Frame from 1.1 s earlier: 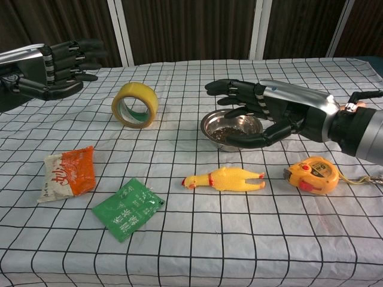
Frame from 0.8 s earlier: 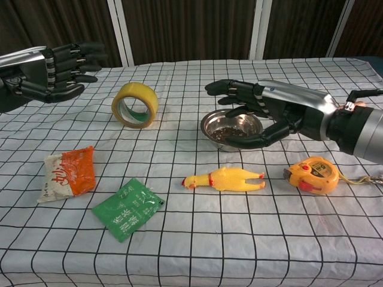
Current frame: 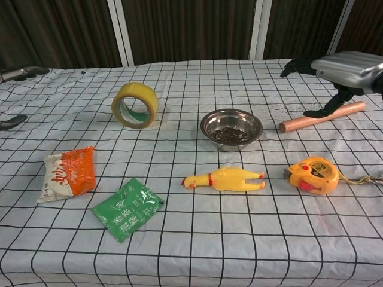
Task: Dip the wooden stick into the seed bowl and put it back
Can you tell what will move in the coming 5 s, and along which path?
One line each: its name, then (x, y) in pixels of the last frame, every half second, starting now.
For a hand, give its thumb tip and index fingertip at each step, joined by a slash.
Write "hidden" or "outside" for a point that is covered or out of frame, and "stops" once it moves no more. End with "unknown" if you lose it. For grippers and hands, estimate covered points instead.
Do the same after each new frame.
wooden stick: (323, 117) (323, 117) (323, 117) (324, 118) (318, 108) (309, 73) (322, 73) (339, 84) (352, 93) (347, 86) (340, 81)
right robot hand: (304, 114)/(281, 76) (331, 112)/(319, 97) (309, 127)/(299, 115) (303, 130)/(298, 119) (296, 111)/(293, 100) (299, 51)/(310, 36) (325, 45)/(334, 38) (342, 57)/(348, 54) (346, 55)/(343, 57) (342, 45)/(329, 49) (330, 48)/(321, 45)

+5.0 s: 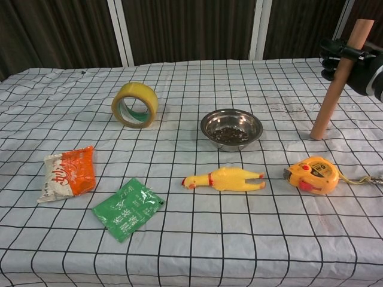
wooden stick: (340, 81) (304, 60) (238, 63) (225, 88) (224, 78) (229, 85) (241, 65) (286, 43) (338, 89) (328, 116) (324, 119)
right robot hand: (330, 48)/(321, 45) (300, 27)/(291, 24) (224, 41)/(216, 34) (206, 71)/(199, 65) (207, 58)/(200, 52) (212, 65)/(205, 60) (225, 48)/(217, 42) (261, 48)/(252, 39) (313, 104)/(306, 93) (303, 129)/(296, 118) (295, 125)/(287, 106)

